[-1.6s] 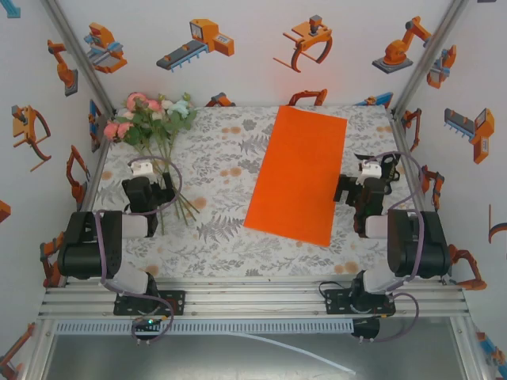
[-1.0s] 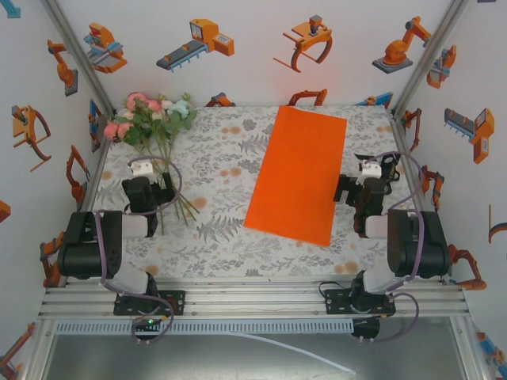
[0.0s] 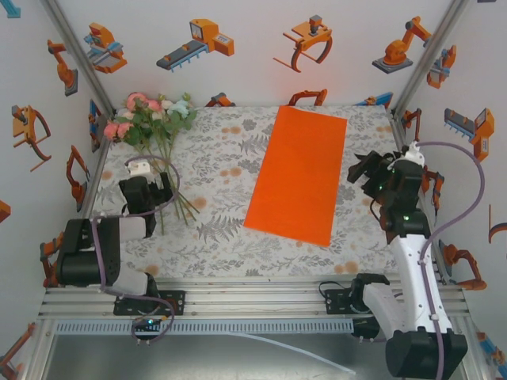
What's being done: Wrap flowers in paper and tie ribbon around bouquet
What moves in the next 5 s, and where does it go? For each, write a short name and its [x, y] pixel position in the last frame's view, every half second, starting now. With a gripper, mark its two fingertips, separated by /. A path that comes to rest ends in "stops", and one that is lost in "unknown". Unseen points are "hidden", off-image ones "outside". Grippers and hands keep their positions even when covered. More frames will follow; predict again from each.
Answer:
orange wrapping paper: [296, 176] [296, 176] [296, 176] [297, 175] [299, 175] [301, 175] [303, 180] [300, 181] [293, 185] [289, 178] [285, 177]
robot's left gripper: [135, 182]/[162, 177] [177, 151]/[204, 155] [219, 186]/[241, 200] [223, 189]/[244, 204] [259, 196]/[274, 219] [307, 190]/[320, 212] [309, 183]/[309, 183] [287, 173]/[287, 173] [242, 159]/[242, 159] [200, 159]/[202, 158] [182, 147]/[198, 141]
robot's right gripper: [362, 160]/[385, 175] [327, 222]/[347, 238] [327, 223]/[339, 238] [333, 227]/[337, 233] [337, 215]/[337, 215] [335, 198]/[335, 198] [343, 193]/[349, 203] [324, 212]/[324, 212] [325, 218]/[325, 218] [327, 237]/[327, 237] [334, 188]/[341, 192]

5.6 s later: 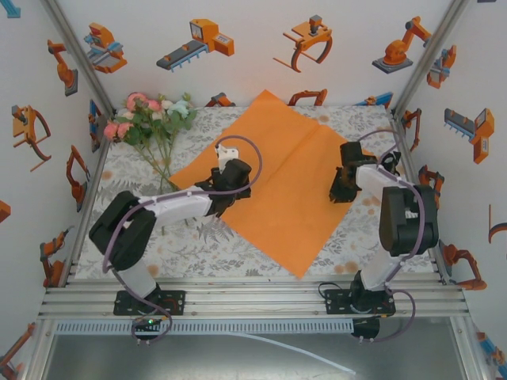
pink flower stem: [158, 148] [158, 148] [158, 148] [158, 148] [158, 148] [158, 148] [159, 148] [160, 145] [169, 125] [178, 105] [250, 108]
black ribbon: [384, 169] [386, 179] [388, 181] [386, 176] stops
robot's left gripper: [226, 176]/[241, 174] [214, 171]/[229, 169] [211, 170]/[225, 167] [205, 170]/[218, 165] [183, 149]/[198, 142] [144, 145]/[155, 141] [147, 142]/[155, 138] [155, 140]/[160, 138] [155, 143]/[157, 142] [155, 105]/[157, 104] [265, 104]/[267, 104]
robot's right gripper: [337, 190]/[341, 192] [332, 215]/[335, 217] [338, 197]/[343, 200] [336, 175]/[341, 177] [336, 153]/[343, 156] [308, 179]/[316, 182] [311, 180]/[319, 183] stops

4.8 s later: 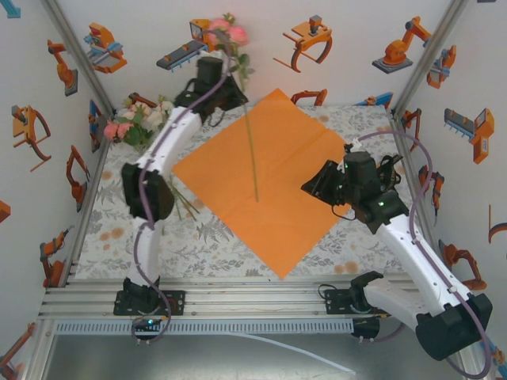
pink flower stem: [241, 97] [267, 129] [274, 151] [275, 154] [275, 154] [275, 154] [275, 154] [275, 154] [275, 154] [276, 158] [276, 158]
peach flower stem: [155, 154] [155, 154] [155, 154] [155, 154] [155, 154] [155, 154] [163, 134] [176, 101] [262, 127] [272, 139] [270, 141]
robot's left gripper: [238, 89]/[241, 88] [271, 127]/[273, 126] [266, 128]/[274, 124] [223, 114]/[235, 111] [145, 141]/[155, 137] [145, 152]/[154, 148] [150, 149]/[150, 149] [170, 101]/[170, 101] [260, 126]/[260, 126] [270, 140]/[271, 140] [250, 130]/[260, 128]
robot's right gripper: [311, 175]/[319, 180] [315, 183]/[326, 190] [316, 185]/[327, 192] [316, 184]/[327, 191] [310, 181]/[320, 188] [310, 182]/[320, 188] [310, 181]/[321, 188] [314, 179]/[326, 188] [317, 185]/[332, 195] [319, 189]/[335, 199] [319, 189]/[335, 200]

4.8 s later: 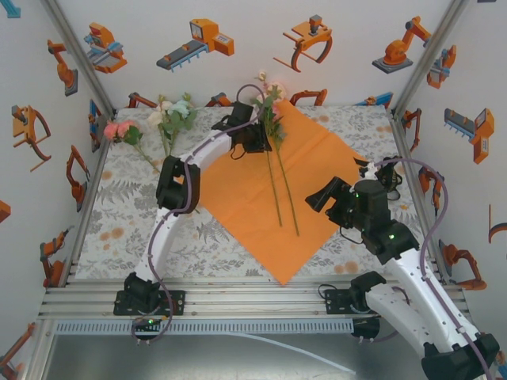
coral pink flower stem: [147, 160] [147, 160] [147, 160] [146, 161] [145, 127] [167, 101] [236, 112] [287, 146] [287, 151] [288, 154] [290, 156]
robot's left gripper: [262, 140]/[270, 138] [187, 114]/[197, 109] [146, 153]/[155, 150] [145, 160]/[151, 158] [137, 140]/[137, 140] [150, 102]/[150, 102] [252, 112]/[252, 112] [286, 139]/[286, 139] [274, 142]/[281, 141] [184, 112]/[192, 110] [163, 146]/[171, 145]

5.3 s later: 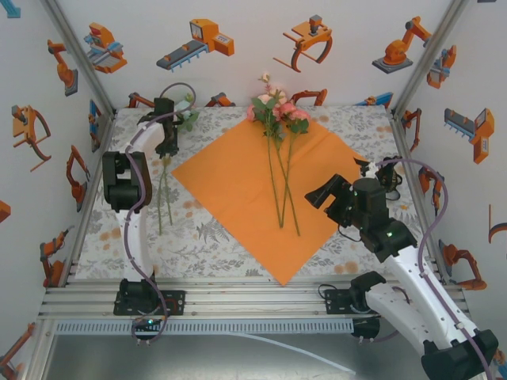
pale blue flower stem: [173, 154] [214, 125] [255, 97] [288, 144] stops
white flower stem: [163, 154] [162, 154] [161, 154] [161, 154] [161, 154] [161, 154] [161, 154] [161, 154] [190, 148] [225, 140] [261, 131]
robot's left gripper: [165, 144]/[172, 144] [170, 146]/[170, 146] [228, 84]/[228, 84] [285, 134]/[285, 134] [274, 130]/[280, 129] [184, 109]/[190, 107] [148, 142]/[156, 140] [152, 148]/[160, 147] [156, 150]/[157, 150] [168, 128]/[168, 128] [257, 125]/[257, 125]

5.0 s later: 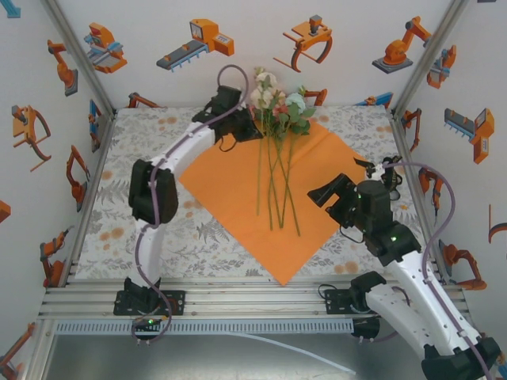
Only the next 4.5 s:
white flower stem: [261, 131] [280, 145] stops
robot's left gripper: [256, 124]/[256, 124] [277, 139]/[277, 139] [265, 129]/[273, 127] [214, 165]/[222, 161] [208, 223]/[222, 213] [220, 228]/[234, 217] [233, 218]/[248, 219] [255, 222]/[267, 243] [268, 231]/[269, 233] [273, 220]/[273, 220]
robot's right gripper: [323, 184]/[337, 198] [327, 190]/[341, 203] [325, 191]/[341, 205] [316, 206]/[332, 219] [306, 230]/[319, 242] [309, 226]/[311, 229] [308, 218]/[308, 218] [307, 213]/[307, 213] [309, 212]/[321, 220] [305, 208]/[323, 202]

